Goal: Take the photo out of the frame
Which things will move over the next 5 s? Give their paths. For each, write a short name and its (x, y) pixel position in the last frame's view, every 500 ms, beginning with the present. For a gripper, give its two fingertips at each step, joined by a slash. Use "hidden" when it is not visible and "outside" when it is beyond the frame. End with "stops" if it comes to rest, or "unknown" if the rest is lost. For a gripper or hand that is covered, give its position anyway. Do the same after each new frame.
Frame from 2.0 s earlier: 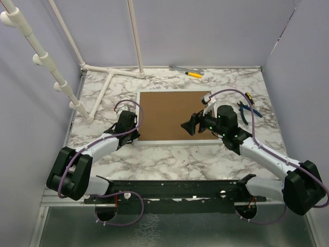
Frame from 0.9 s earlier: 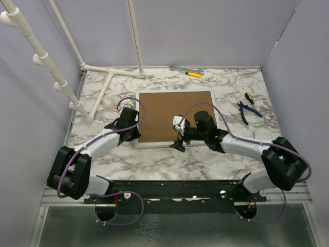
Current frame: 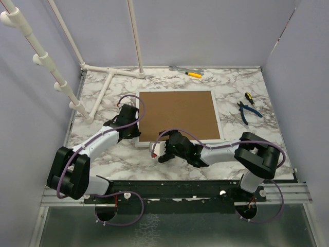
robot's left gripper: (137, 134)/(139, 134) (139, 131)/(140, 131) (140, 128)/(141, 127) (136, 131)/(142, 129) (135, 131)/(143, 128) (135, 132)/(143, 129) (137, 133)/(142, 131) (139, 130)/(141, 129) (138, 130)/(140, 129) (137, 133)/(138, 133) (136, 133)/(138, 132)
robot's right gripper: (163, 148)/(164, 131) (161, 146)/(162, 131) (162, 145)/(164, 131) (162, 151)/(165, 134) (162, 150)/(166, 132) (164, 150)/(170, 132) (165, 145)/(174, 128) (165, 147)/(174, 131) (163, 145)/(171, 129) (160, 148)/(163, 131) (160, 153)/(161, 136)

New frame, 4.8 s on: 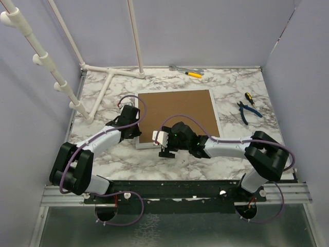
white picture frame: (177, 116) (177, 116) (177, 116) (180, 114) (181, 113) (183, 113) (185, 111) stops
robot's left gripper: (136, 133)/(138, 133) (137, 133)/(139, 132) (137, 133)/(139, 133) (141, 127)/(142, 127) (142, 123)/(142, 123) (130, 124)/(139, 120) (133, 129)/(145, 121) (142, 126)/(149, 119) (146, 125)/(149, 122) stops
robot's right gripper: (161, 151)/(163, 135) (159, 150)/(160, 134) (156, 147)/(157, 132) (154, 145)/(155, 132) (156, 141)/(156, 138) (159, 143)/(160, 139) (160, 140)/(161, 136) (159, 138)/(160, 135) (159, 137)/(160, 134) (158, 140)/(161, 131) (161, 141)/(169, 126)

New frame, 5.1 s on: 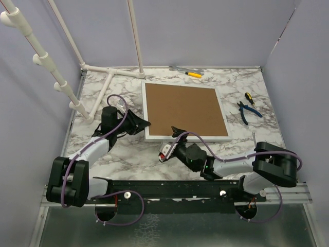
white picture frame: (185, 110) (185, 110) (185, 109) (185, 108) (184, 107) (184, 106) (185, 104) (188, 98) (181, 99) (173, 96) (167, 97)
robot's left gripper: (148, 125)/(150, 123) (147, 125)/(149, 122) (147, 122)/(149, 119) (147, 120)/(149, 118) (147, 120)/(149, 117) (147, 118)/(149, 115) (135, 105)/(141, 96) (121, 111)/(127, 101) (120, 116)/(127, 106) (126, 120)/(132, 112) (130, 115)/(137, 109)
robot's right gripper: (162, 142)/(171, 126) (166, 142)/(176, 127) (167, 142)/(177, 127) (169, 142)/(177, 128) (167, 136)/(173, 125) (170, 128)/(172, 124) (173, 125)/(176, 122) (178, 117)/(181, 113) (173, 116)/(177, 111) (172, 111)/(177, 106) (174, 119)/(179, 113)

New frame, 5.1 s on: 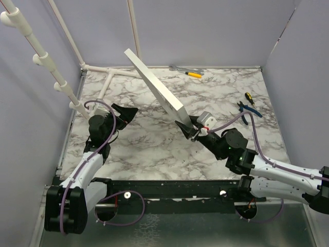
white picture frame: (166, 98) (167, 100) (174, 100) (183, 102) (185, 110) (183, 113) (182, 112) (182, 112) (182, 114) (183, 116) (183, 123)
sunset photo: hidden (167, 102) (173, 101) (183, 102) (185, 110) (182, 113) (182, 112) (182, 112) (182, 114) (183, 116) (183, 123)
robot's left gripper: (130, 115)/(137, 108) (128, 113)/(136, 108) (127, 113)/(135, 107) (127, 113)/(134, 107) (127, 116)/(135, 110) (127, 116)/(136, 109) (132, 108)/(142, 101) (133, 95)/(146, 93) (143, 94)/(154, 95) (144, 107)/(152, 106) (143, 129)/(152, 128)
robot's right gripper: (176, 120)/(180, 115) (178, 123)/(182, 118) (186, 112)/(190, 111) (205, 113)/(208, 115) (206, 127)/(208, 130) (205, 126)/(207, 130) (208, 119)/(216, 129) (213, 122)/(221, 131) (212, 122)/(220, 130) (211, 120)/(219, 128) (208, 115)/(219, 123)

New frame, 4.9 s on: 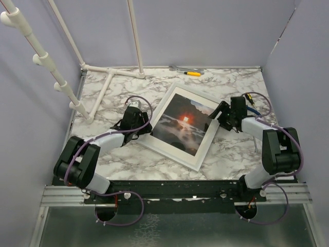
robot's left gripper: (143, 128)/(152, 127) (144, 120)/(154, 118) (145, 124)/(154, 124) (149, 123)/(152, 123) (150, 123)/(153, 123) (150, 122)/(153, 122) (149, 122)/(152, 123) (149, 122)/(152, 123) (149, 122)/(152, 123) (150, 116)/(151, 117) (146, 120)/(155, 121)
robot's right gripper: (209, 116)/(219, 124) (209, 115)/(221, 124) (210, 120)/(222, 128) (207, 124)/(217, 130) (206, 118)/(213, 121) (179, 120)/(179, 120) (170, 128)/(170, 128) (169, 122)/(169, 122) (169, 128)/(169, 128) (171, 126)/(171, 126) (188, 123)/(191, 124)

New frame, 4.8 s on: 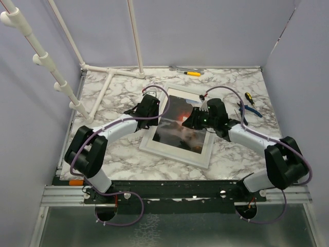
robot's left gripper: (146, 120)/(155, 120) (147, 123)/(155, 124) (152, 121)/(154, 121) (152, 119)/(155, 120) stops
robot's right gripper: (183, 124)/(185, 124) (192, 124)/(196, 124) (189, 128)/(192, 128) (175, 131)/(175, 131) (164, 138)/(164, 138) (165, 139)/(165, 139) (171, 108)/(171, 108) (169, 99)/(169, 99) (166, 91)/(166, 91) (168, 100)/(168, 100) (178, 94)/(180, 95)

